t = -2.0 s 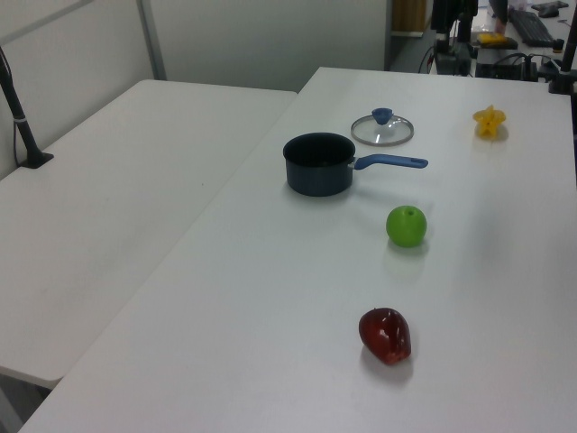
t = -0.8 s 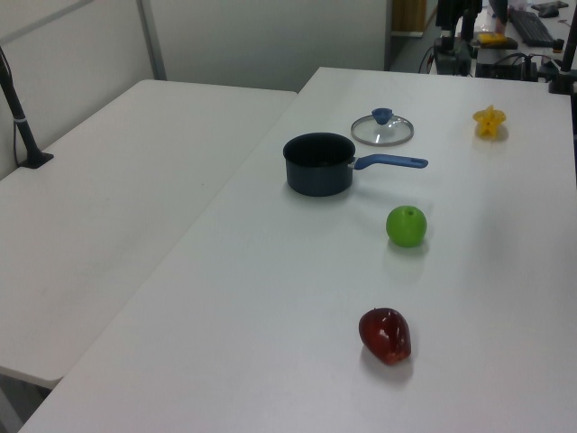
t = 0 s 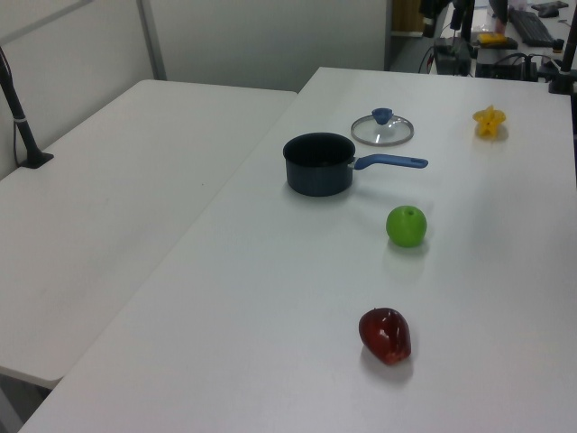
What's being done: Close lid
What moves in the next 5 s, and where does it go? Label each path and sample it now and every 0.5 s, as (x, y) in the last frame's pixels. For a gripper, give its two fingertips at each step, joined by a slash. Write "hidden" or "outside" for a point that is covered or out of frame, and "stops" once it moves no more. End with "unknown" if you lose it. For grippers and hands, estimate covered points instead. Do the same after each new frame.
gripper: (453, 29)/(427, 37) (424, 51)/(396, 55) (412, 71)/(382, 69) (411, 85)/(380, 84) (410, 103)/(380, 104) (403, 111)/(374, 111) (399, 113)/(370, 113) (398, 114)/(369, 114) (394, 115)/(369, 115) stops

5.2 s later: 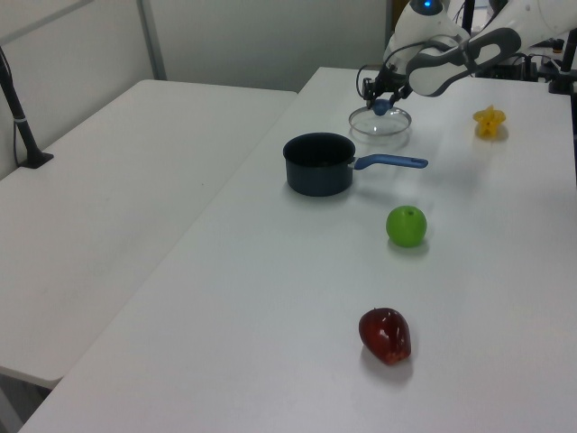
glass lid with blue knob: (380, 119) (379, 103) (358, 104) (338, 117) (326, 127) (327, 130) (326, 141) (322, 144) (320, 147) stops
gripper: (389, 107)/(370, 108) (389, 91)/(370, 91) (366, 90)/(346, 91) (343, 104)/(322, 106) (334, 108)/(312, 110) (333, 115)/(312, 118) (333, 122)/(312, 125) (331, 128)/(309, 131) (327, 132)/(306, 135) (329, 133)/(305, 136) (332, 120)/(299, 123)

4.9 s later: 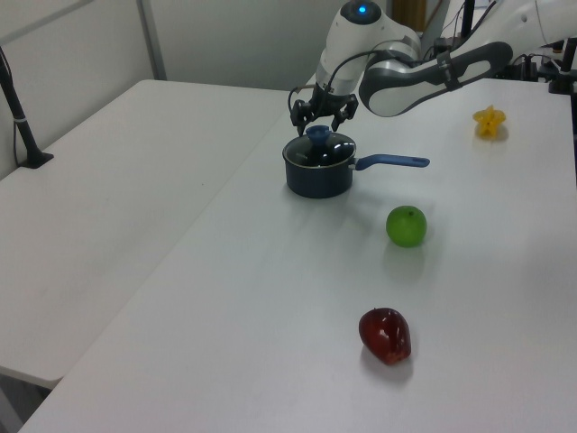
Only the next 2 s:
gripper: (332, 129)/(301, 133) (343, 97)/(307, 99) (406, 58)/(376, 67) (451, 49)/(431, 59) (452, 48)/(434, 59)

